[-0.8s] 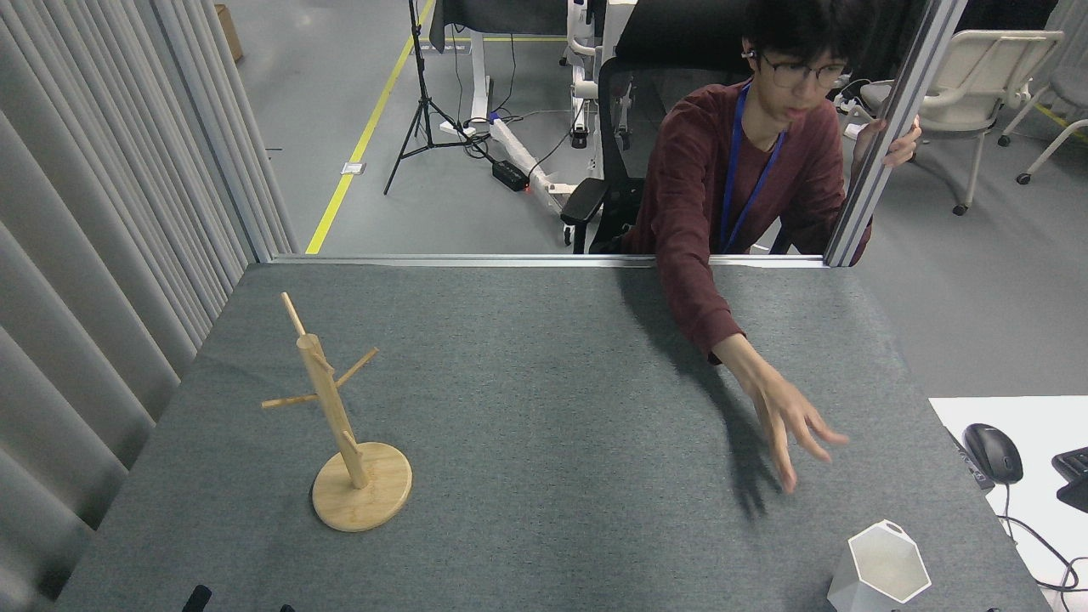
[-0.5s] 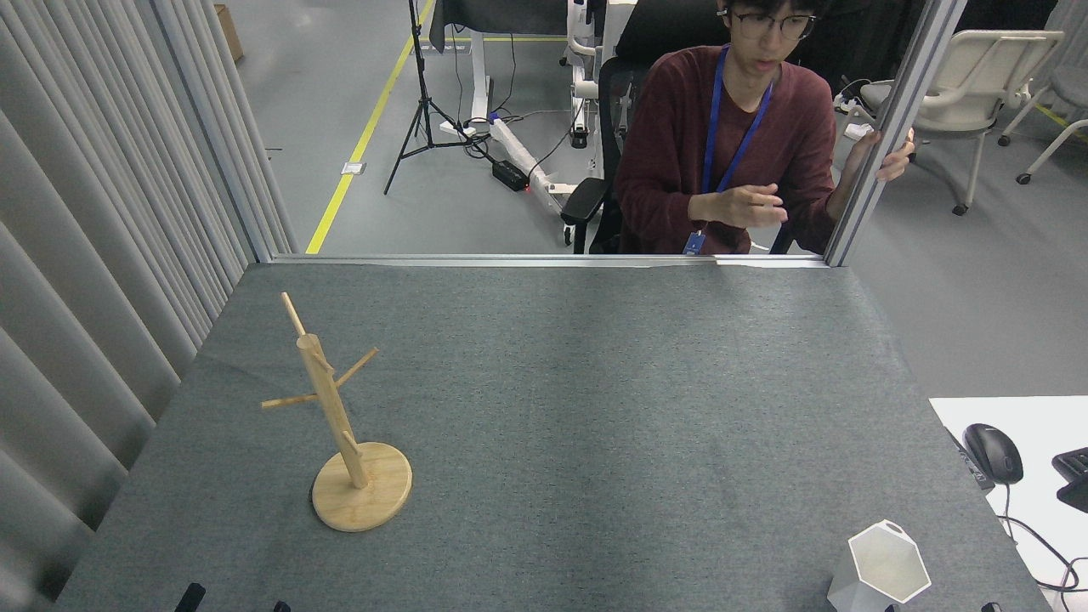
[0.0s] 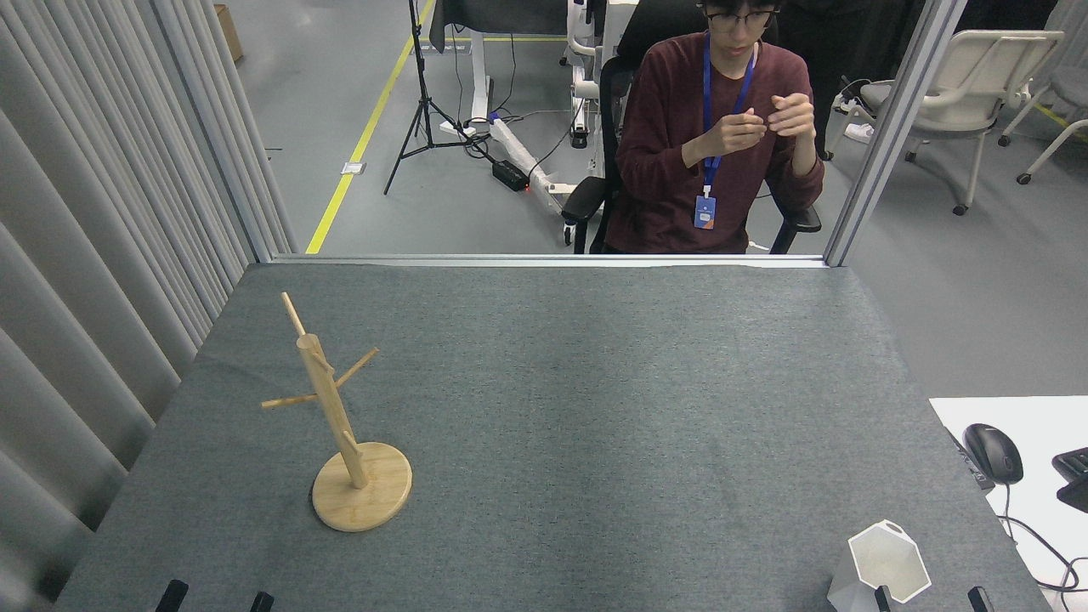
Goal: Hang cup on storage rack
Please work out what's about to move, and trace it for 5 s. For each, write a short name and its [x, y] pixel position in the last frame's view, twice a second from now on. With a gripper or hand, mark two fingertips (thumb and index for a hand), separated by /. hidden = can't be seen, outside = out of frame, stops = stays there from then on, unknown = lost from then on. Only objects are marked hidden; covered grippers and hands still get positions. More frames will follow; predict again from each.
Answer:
white hexagonal cup: [879, 570] [879, 570] [879, 570] [886, 561] [851, 483] [666, 477] [583, 496] [543, 512] [522, 521] [513, 531] [515, 536]
hand on the left: [753, 111]/[765, 121] [746, 48]/[758, 56] [746, 39]/[758, 50] stops
hand on the right: [777, 102]/[773, 99] [749, 46]/[737, 49] [745, 39]/[731, 42] [749, 36]/[735, 40] stops
robot's left gripper: [185, 578]/[262, 587] [179, 578]/[257, 587] [175, 577]/[253, 586] [178, 575]/[256, 585] [376, 513]/[439, 559] [501, 537]/[557, 593] [494, 520]/[554, 570] [496, 510]/[558, 562] [506, 512]/[568, 566] [507, 509]/[568, 564] [531, 515]/[553, 533]
robot's right gripper: [967, 585]/[882, 588] [926, 567]/[847, 571] [915, 570]/[838, 572] [897, 555]/[856, 555] [889, 467]/[844, 473] [663, 459]/[622, 475] [593, 487]/[551, 507] [555, 498]/[513, 521] [528, 508]/[486, 533] [524, 516]/[481, 542] [524, 519]/[479, 546]

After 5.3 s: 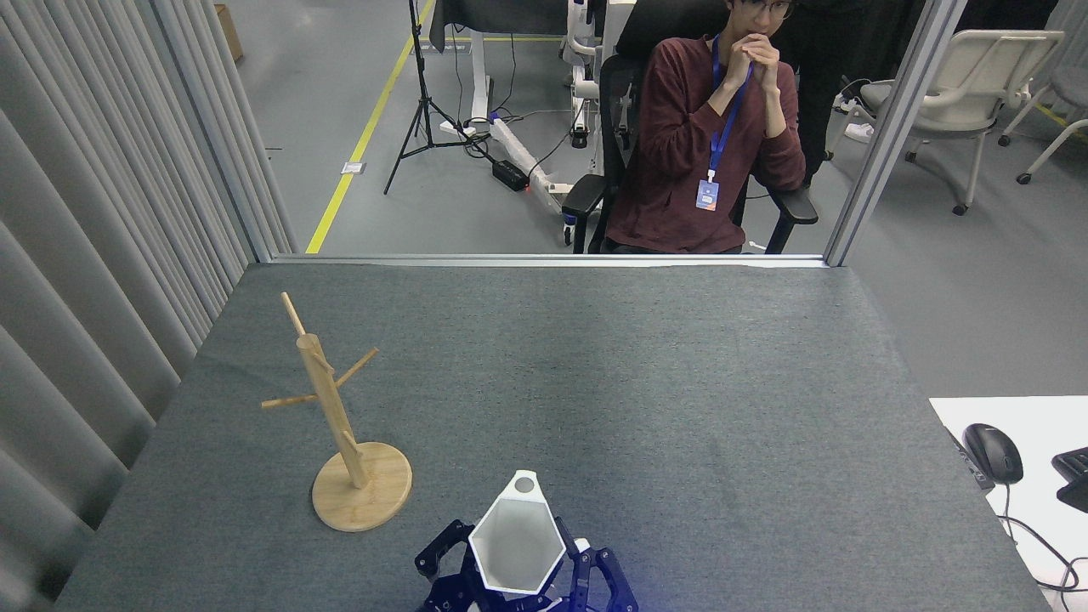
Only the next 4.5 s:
white hexagonal cup: [517, 537] [514, 540] [461, 533] [373, 504] [285, 466] [266, 439] [289, 437] [294, 441] [308, 444] [308, 444]
robot's left gripper: [535, 516]/[557, 535] [532, 520]/[553, 539] [499, 513]/[522, 530] [332, 489]/[360, 496] [256, 445]/[286, 452] [248, 418]/[280, 426] [247, 420]/[320, 443] [244, 436]/[318, 458] [252, 507]/[328, 525] [188, 582]/[264, 588]
robot's right gripper: [547, 520]/[467, 570] [555, 496]/[470, 547] [837, 472]/[759, 463] [887, 568]/[806, 571] [885, 569]/[804, 572] [885, 571]/[804, 573] [887, 570]/[805, 571] [887, 571]/[805, 572] [889, 571]/[807, 571] [917, 592]/[830, 595]

